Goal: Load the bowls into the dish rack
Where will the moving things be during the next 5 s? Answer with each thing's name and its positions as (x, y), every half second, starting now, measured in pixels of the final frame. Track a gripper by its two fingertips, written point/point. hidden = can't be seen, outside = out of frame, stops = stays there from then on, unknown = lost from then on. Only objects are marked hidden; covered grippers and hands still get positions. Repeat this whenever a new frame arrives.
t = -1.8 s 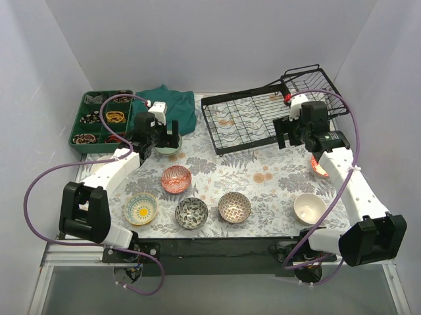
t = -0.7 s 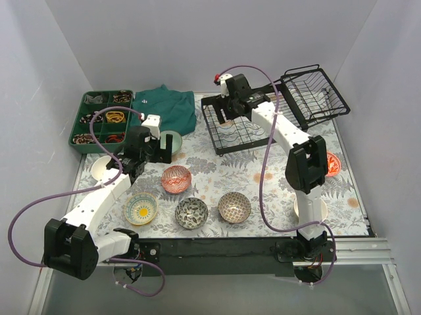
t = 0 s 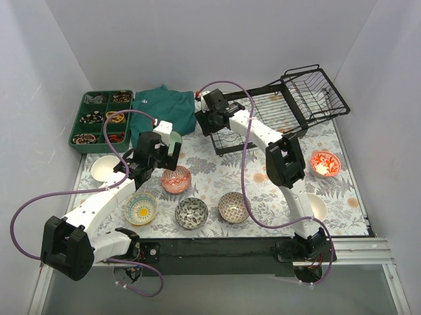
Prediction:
black wire dish rack: (274, 110) (273, 112) (269, 119) (265, 126) (261, 127) (258, 130) stops
robot's left gripper: (151, 151)/(174, 158) (149, 153)/(173, 160) (137, 148)/(162, 153) (132, 147)/(158, 152) (135, 148)/(160, 153) (140, 150)/(164, 156) (144, 152)/(167, 158) (144, 153)/(168, 159) (145, 154)/(168, 160) (148, 155)/(170, 161) (149, 156)/(172, 162)
robot's right gripper: (204, 133)/(214, 128) (209, 140)/(214, 137) (218, 150)/(219, 149) (225, 177)/(226, 176) (233, 182)/(234, 181) (244, 190)/(244, 188) (235, 185)/(236, 176) (219, 178)/(220, 172) (230, 182)/(230, 182) (243, 187)/(243, 187) (250, 188)/(250, 188)

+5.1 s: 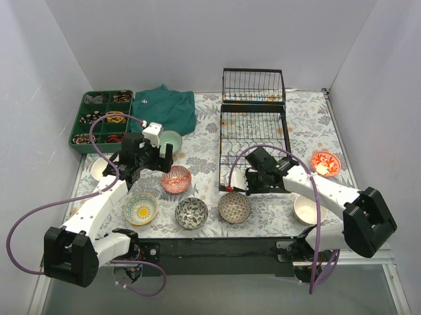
brown lattice-patterned bowl: (234, 207) (234, 207) (234, 207) (234, 207) (234, 207) (234, 207) (234, 207) (239, 210) (269, 146) (263, 128) (278, 128)
robot's left gripper: (151, 155)/(173, 161) (153, 153)/(174, 160) (169, 139)/(189, 151) (214, 165)/(226, 186) (247, 191)/(256, 216) (246, 203)/(253, 215) (238, 218)/(244, 226) (241, 229)/(242, 231) (270, 129)/(272, 130) (266, 128)/(266, 128) (283, 124)/(284, 124)
robot's right gripper: (255, 188)/(255, 188) (259, 188)/(258, 178) (265, 177)/(271, 159) (286, 135)/(311, 124) (301, 150)/(328, 143) (310, 142)/(337, 138) (312, 149)/(339, 147) (313, 149)/(339, 148) (314, 154)/(340, 155) (328, 155)/(354, 157) (327, 164)/(351, 166)

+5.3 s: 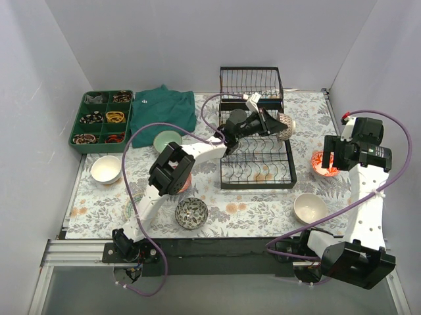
brown lattice-patterned bowl: (285, 127) (288, 134) (285, 134) (284, 137) (283, 139) stops
robot's left gripper: (287, 126)/(288, 126) (290, 131)/(291, 131) (287, 131)/(288, 130) (286, 134)/(286, 134) (284, 136)/(285, 136) (282, 136)/(283, 136) (276, 137)/(278, 135) (275, 138)/(279, 135) (255, 135)/(262, 132) (207, 128)/(218, 135) (182, 144)/(192, 150)
robot's right gripper: (327, 164)/(351, 166) (327, 168)/(351, 170) (325, 170)/(349, 173) (324, 171)/(347, 174) (324, 171)/(346, 174) (324, 172)/(347, 175) (326, 172)/(348, 175) (328, 171)/(351, 175) (328, 170)/(352, 175) (323, 161)/(347, 163) (322, 152)/(345, 153)

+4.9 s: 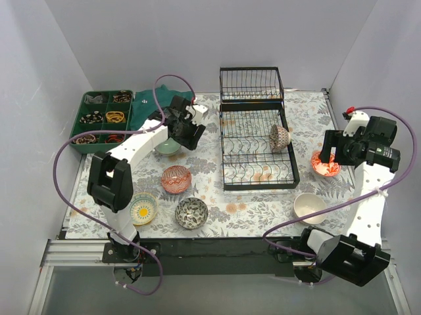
pale green bowl: (168, 143) (168, 143) (168, 142) (197, 137) (236, 131) (254, 131) (260, 131) (266, 136) (266, 136) (263, 140) (264, 139)
robot's left gripper: (186, 142)/(196, 148) (178, 143)/(186, 148) (179, 149)/(181, 150) (183, 139)/(185, 140) (221, 120)/(222, 120) (249, 125)/(250, 125) (252, 121)/(252, 120) (262, 127)/(262, 126) (262, 128)/(263, 127) (260, 133)/(261, 132) (257, 137)/(259, 132)
robot's right gripper: (321, 156)/(343, 157) (323, 149)/(346, 150) (321, 152)/(344, 153) (321, 152)/(344, 153) (324, 155)/(346, 157) (331, 159)/(354, 160) (337, 159)/(361, 161) (339, 162)/(362, 163) (338, 165)/(362, 166) stops

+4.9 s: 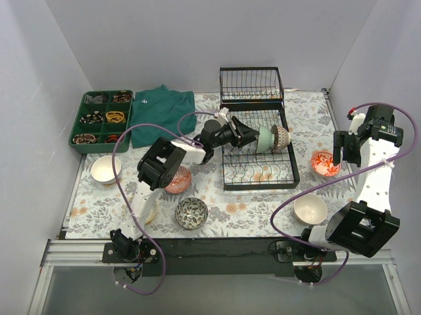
white bowl: (107, 169) (107, 169) (107, 169) (107, 169) (107, 169) (107, 169) (130, 155) (203, 116) (234, 121) (246, 130) (252, 135)
robot's left gripper: (255, 138)/(259, 132) (242, 130)/(246, 123) (187, 130)/(197, 136) (111, 153)/(125, 155) (113, 165)/(123, 166) (118, 173)/(120, 173) (137, 142)/(139, 143) (209, 117)/(209, 117) (234, 124)/(234, 124) (247, 132)/(247, 132) (253, 135)/(253, 135)
robot's right gripper: (336, 164)/(358, 165) (329, 164)/(351, 166) (323, 151)/(344, 152) (319, 146)/(339, 146) (318, 145)/(337, 145) (318, 144)/(338, 144) (318, 144)/(337, 145) (327, 141)/(348, 141) (333, 150)/(356, 151) (333, 155)/(355, 155) (333, 157)/(355, 157)

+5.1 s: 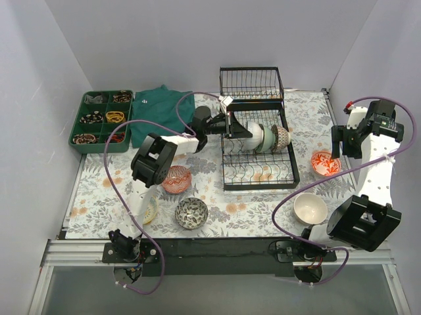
red patterned bowl with blue outside: (176, 179) (176, 179) (176, 179) (176, 179) (176, 179) (176, 179) (176, 179) (177, 178) (191, 151) (215, 120) (224, 119)
robot's left gripper: (253, 135)/(253, 135) (252, 137)/(252, 137) (246, 143)/(250, 141) (233, 135)/(240, 137) (186, 155)/(191, 165) (169, 185)/(170, 196) (174, 185)/(174, 195) (178, 190)/(178, 197) (179, 187)/(179, 189) (201, 139)/(202, 140) (222, 119)/(223, 119)
robot's right gripper: (333, 157)/(355, 157) (332, 159)/(354, 159) (331, 159)/(352, 159) (328, 159)/(350, 159) (322, 157)/(343, 156) (316, 157)/(336, 155) (316, 156)/(336, 155) (317, 156)/(336, 155) (317, 155)/(337, 154) (319, 153)/(339, 152) (325, 154)/(346, 153)

